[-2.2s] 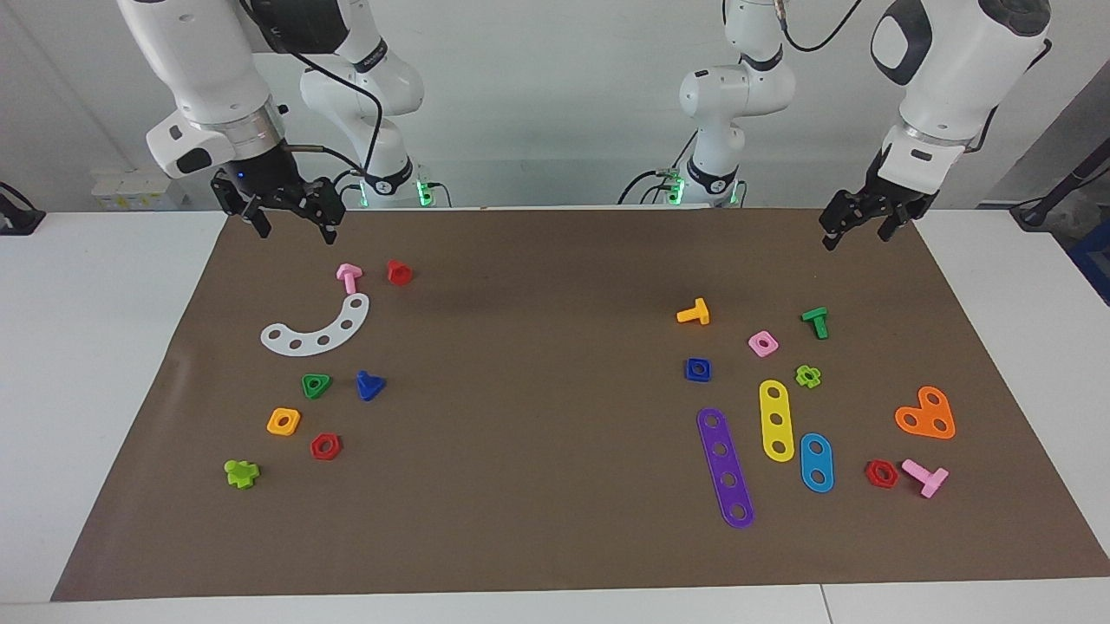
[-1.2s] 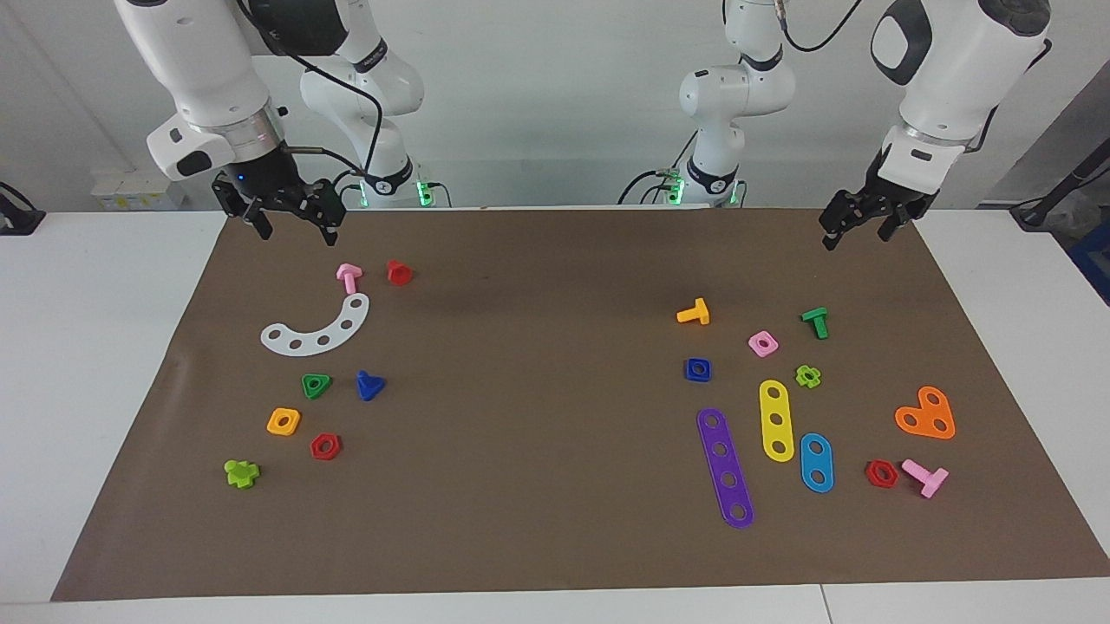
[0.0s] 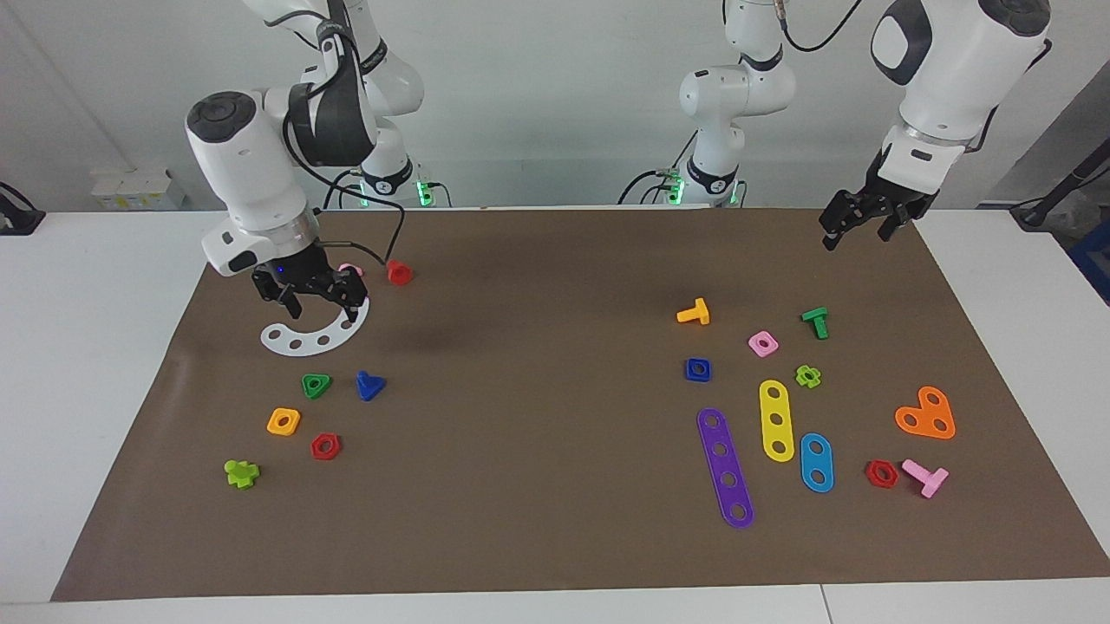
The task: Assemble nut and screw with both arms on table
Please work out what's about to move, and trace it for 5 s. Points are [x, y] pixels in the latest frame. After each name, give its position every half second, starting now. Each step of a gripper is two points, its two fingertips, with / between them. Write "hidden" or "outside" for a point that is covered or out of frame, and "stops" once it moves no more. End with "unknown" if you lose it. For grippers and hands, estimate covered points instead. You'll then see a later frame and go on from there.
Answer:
blue triangular-head screw: [369, 385] [369, 385] [369, 385] [369, 385] [369, 385] [369, 385] [392, 380] [447, 367] [502, 354] [538, 349] [549, 353]
robot's right gripper: [305, 346]/[354, 348] [327, 380]/[374, 381] [345, 388]/[388, 387] [346, 390]/[385, 389] [343, 387]/[378, 385] [348, 387]/[375, 385] [362, 387]/[372, 386] [448, 371]/[458, 371] [518, 348]/[528, 349] [547, 354]/[557, 356] [542, 355]/[552, 356]

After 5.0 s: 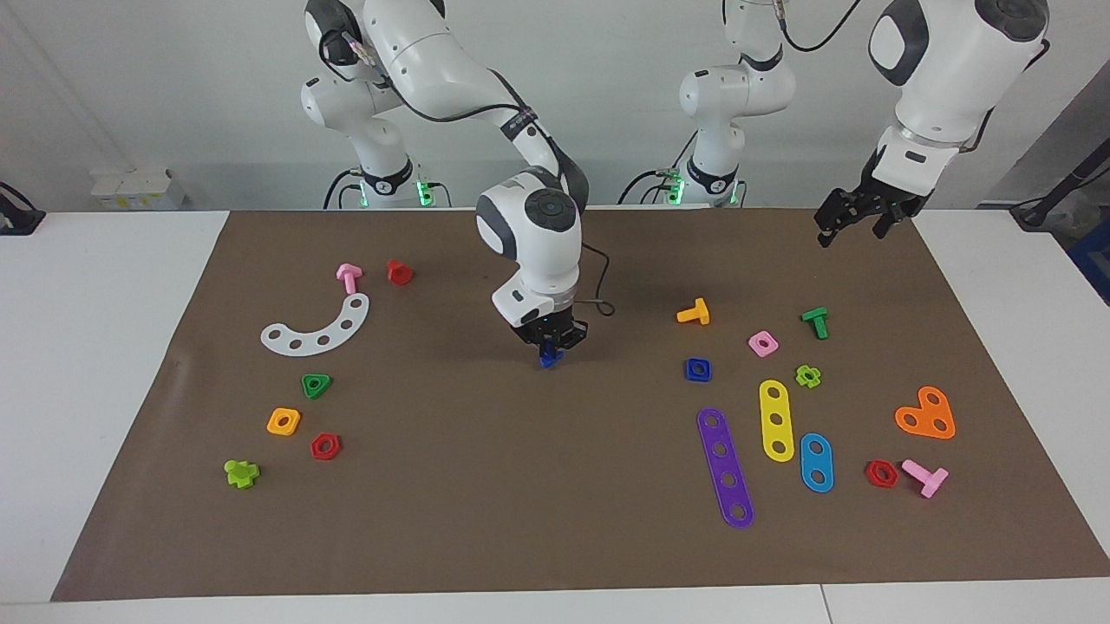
blue square nut: [697, 369] [697, 369] [697, 369] [697, 369] [697, 369] [697, 369] [698, 370] [690, 371] [648, 364] [593, 350] [566, 345]
robot's left gripper: [828, 241]/[878, 232] [791, 255]/[842, 251] [730, 328]/[781, 329] [699, 364]/[744, 365] [681, 371]/[722, 373] [680, 368]/[717, 371] [687, 368]/[713, 372] [687, 370]/[709, 373] [631, 362]/[654, 362] [565, 348]/[588, 347] [550, 345]/[572, 343]
robot's right gripper: [542, 355]/[552, 356] [531, 353]/[541, 355] [545, 354]/[555, 355] [551, 352]/[561, 353] [543, 351]/[568, 353] [511, 340]/[560, 346] [379, 305]/[433, 315] [286, 265]/[346, 272] [277, 250]/[338, 255] stops

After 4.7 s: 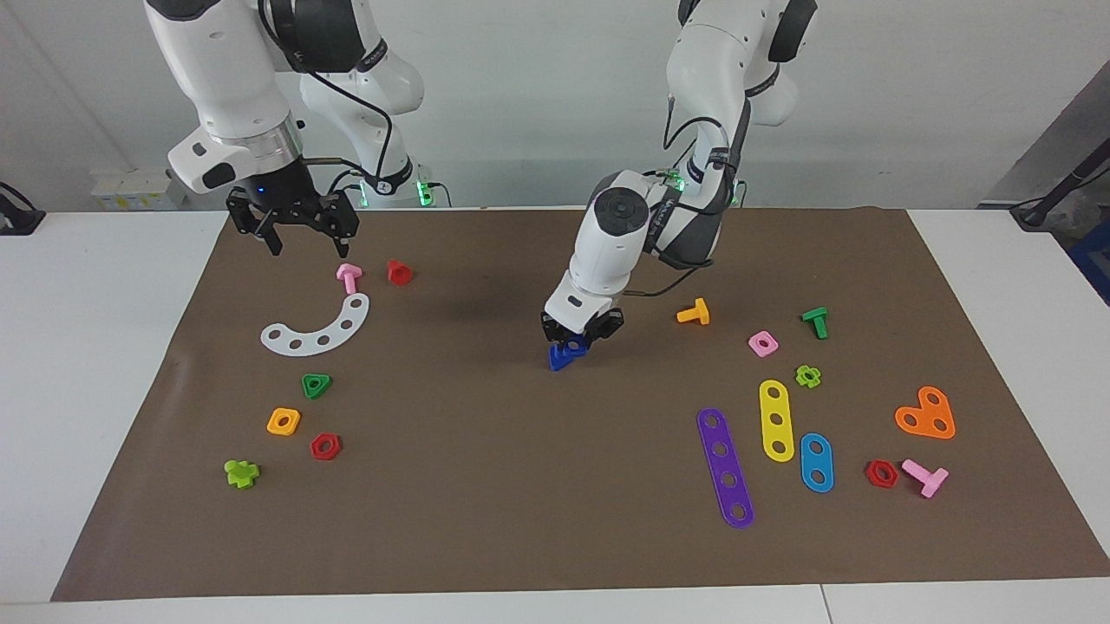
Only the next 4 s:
robot's left gripper: [554, 344]/[576, 343] [548, 346]/[570, 344] [550, 355]/[573, 353] [553, 357]/[599, 352] [637, 365]/[688, 363] [760, 317]/[813, 318] [781, 270]/[836, 269] [801, 256]/[854, 254] [804, 257]/[858, 254]

